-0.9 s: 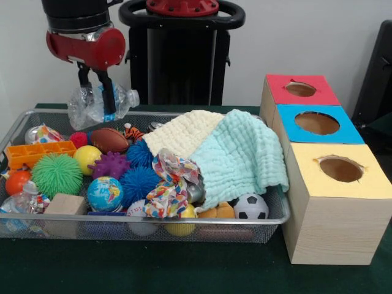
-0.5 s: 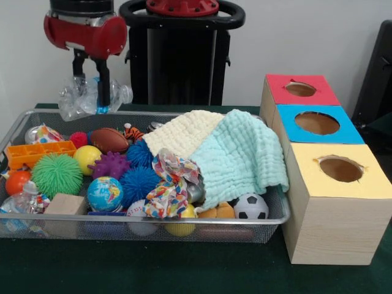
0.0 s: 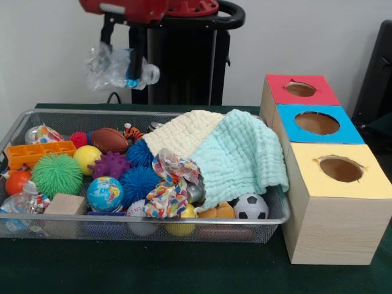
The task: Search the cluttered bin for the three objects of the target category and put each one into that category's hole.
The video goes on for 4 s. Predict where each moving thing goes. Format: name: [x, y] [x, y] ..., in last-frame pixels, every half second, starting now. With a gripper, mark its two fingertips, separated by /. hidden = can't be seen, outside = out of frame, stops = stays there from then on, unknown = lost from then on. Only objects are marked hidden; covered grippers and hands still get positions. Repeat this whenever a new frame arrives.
crushed clear plastic bottle: [120, 69] [173, 53] [218, 55] [246, 68] [272, 79] [281, 90] [285, 100] [284, 107] [285, 108]
gripper: [121, 76]/[103, 71] [183, 59]/[163, 55] [226, 65]/[206, 61] [251, 77]/[231, 72] [277, 87]/[257, 83] [291, 96]/[272, 92] [285, 107]/[268, 103] [286, 114]/[269, 111] [287, 114]/[271, 111]

